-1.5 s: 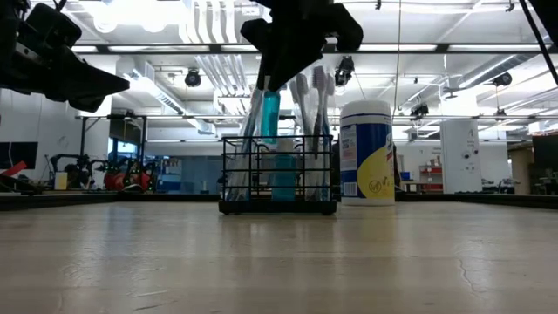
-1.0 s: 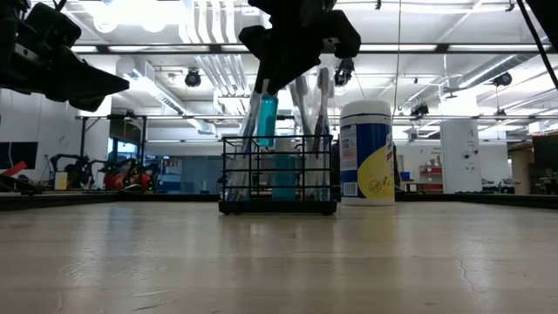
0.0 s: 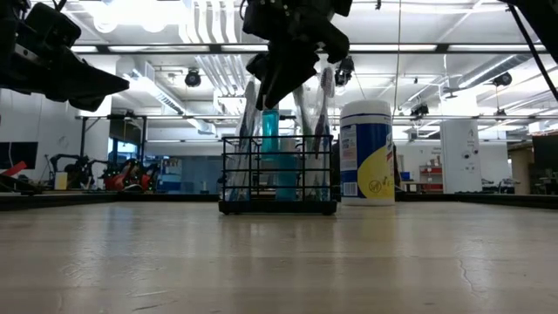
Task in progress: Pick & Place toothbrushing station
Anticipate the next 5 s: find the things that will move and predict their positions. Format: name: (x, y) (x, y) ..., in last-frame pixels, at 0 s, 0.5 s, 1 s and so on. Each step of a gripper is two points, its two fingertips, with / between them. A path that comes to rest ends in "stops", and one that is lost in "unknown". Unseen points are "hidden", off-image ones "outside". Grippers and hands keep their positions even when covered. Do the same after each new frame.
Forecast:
small blue mouthwash bottle: (270, 128) (271, 131) (271, 134) (271, 138) (265, 138) (268, 136) (270, 130) (268, 124) (274, 135) (276, 145) (277, 150)
robot's right gripper: (268, 102)/(262, 104) (274, 105)/(265, 104) (277, 107)/(267, 106) (268, 112)/(261, 112) (265, 117)/(258, 118) (265, 109)/(260, 110) (266, 110)/(265, 113) (260, 97)/(259, 101) (267, 111)/(266, 114) (270, 119)/(265, 119) (274, 126)/(267, 126)

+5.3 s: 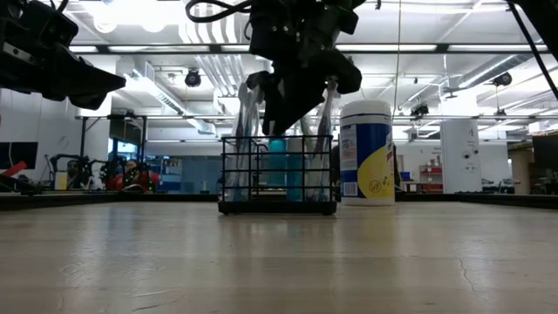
small blue mouthwash bottle: (277, 155) (267, 166) (263, 170) stops
robot's left gripper: (119, 88)/(118, 87) (118, 88)/(117, 87) (118, 86)/(117, 86) (118, 65)/(117, 64) (121, 44)/(121, 44) (120, 19)/(120, 18) (120, 24)/(120, 24) (132, 63)/(132, 63) (131, 63)/(131, 63) (123, 41)/(123, 41) (137, 63)/(137, 63)
robot's right gripper: (276, 134)/(268, 134) (272, 134)/(260, 134) (276, 51)/(265, 59) outside outside outside (427, 11)/(427, 11) (427, 32)/(427, 32) (430, 40)/(430, 40) (441, 29)/(441, 29) (437, 39)/(437, 39)

